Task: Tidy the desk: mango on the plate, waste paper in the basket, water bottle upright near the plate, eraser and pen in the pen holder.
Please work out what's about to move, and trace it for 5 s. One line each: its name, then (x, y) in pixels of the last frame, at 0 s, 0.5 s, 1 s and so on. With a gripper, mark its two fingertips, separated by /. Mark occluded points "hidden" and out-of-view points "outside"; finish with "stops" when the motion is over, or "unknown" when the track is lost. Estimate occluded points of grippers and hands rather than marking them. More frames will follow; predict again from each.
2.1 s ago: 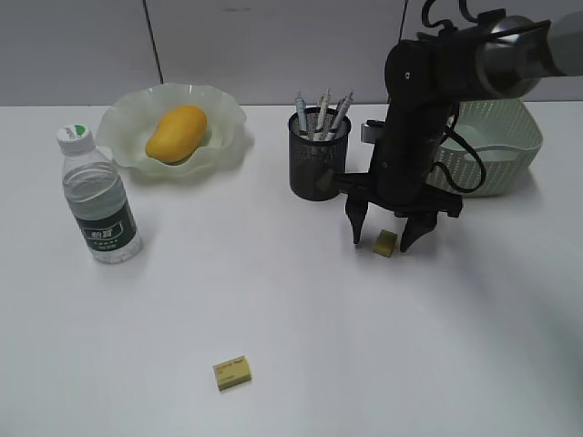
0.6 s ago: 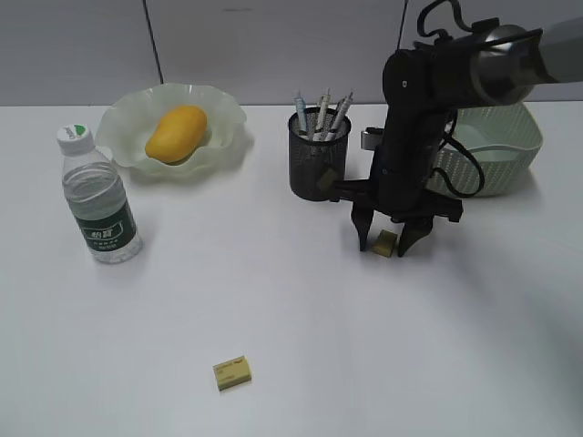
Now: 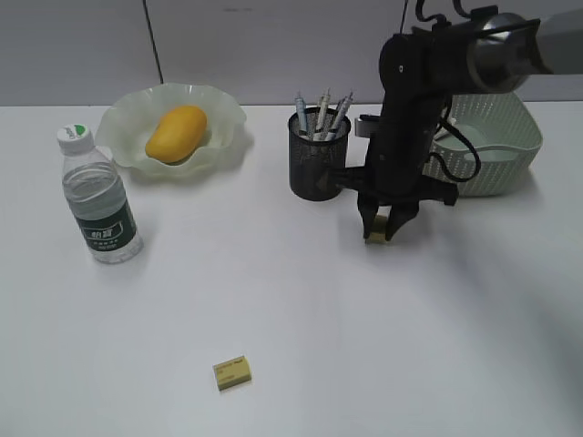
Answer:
small yellow eraser: (378, 230) (378, 176) (357, 77) (338, 93) hidden (324, 168) stops
robot's right gripper: (369, 233)/(386, 235) (367, 179)/(385, 180) (345, 81)/(363, 82) (321, 95)/(337, 96) (311, 108)/(341, 111) (309, 88)/(351, 92) (341, 24)/(384, 24) outside (520, 26)/(571, 24) outside outside

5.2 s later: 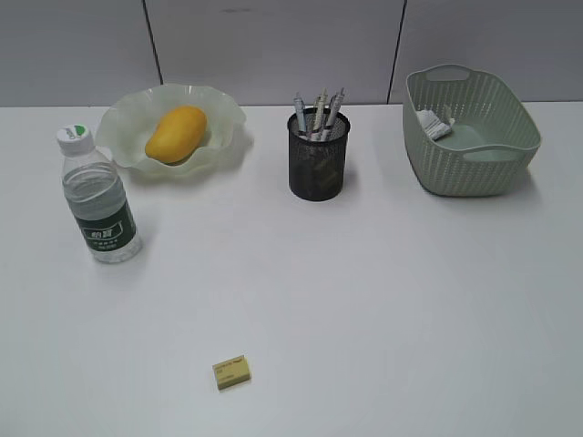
robot's left gripper: outside outside outside outside outside outside outside outside outside (43, 199)/(77, 228) (166, 276)/(186, 315)

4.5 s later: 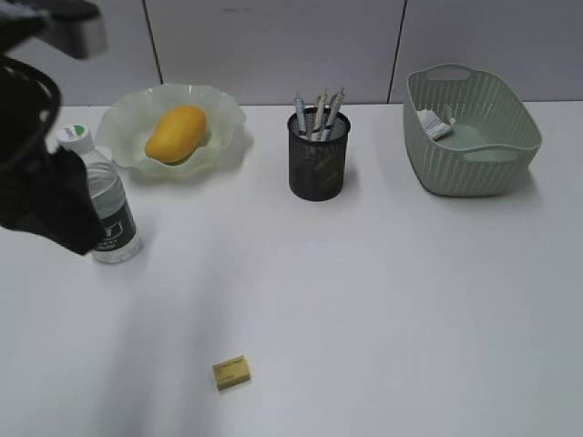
small yellow eraser: (232, 372) (232, 372) (232, 372) (232, 372) hidden hidden (272, 337) (343, 217) (325, 67) (327, 75) (332, 95)
robot's left gripper: (51, 203)/(84, 233) (170, 275)/(190, 314) (214, 298)/(229, 337) (217, 338)/(226, 381) (223, 343)/(230, 386) (224, 350)/(227, 369) (260, 343)/(268, 360) (330, 227)/(344, 237) (311, 74)/(328, 78) (320, 84)/(335, 87) (321, 102)/(335, 105)

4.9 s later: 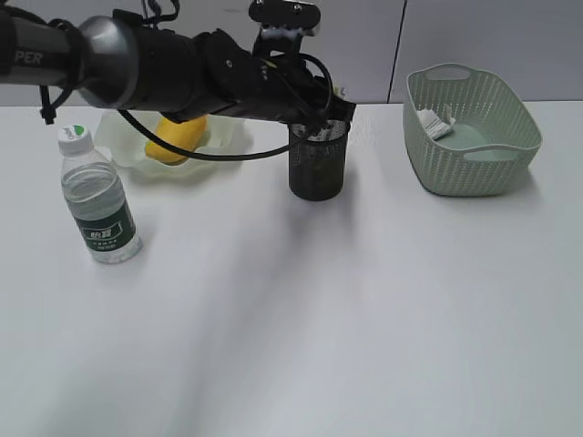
small yellow eraser: (332, 95) hidden hidden hidden hidden hidden (324, 153) stops
robot's left gripper: (320, 101)/(334, 105) (320, 115)/(334, 118) (316, 123)/(329, 127) (314, 122)/(332, 127) (314, 108)/(344, 116) (331, 53)/(364, 60) (313, 20)/(350, 23) (94, 1)/outside outside/(11, 37) outside/(15, 77) outside

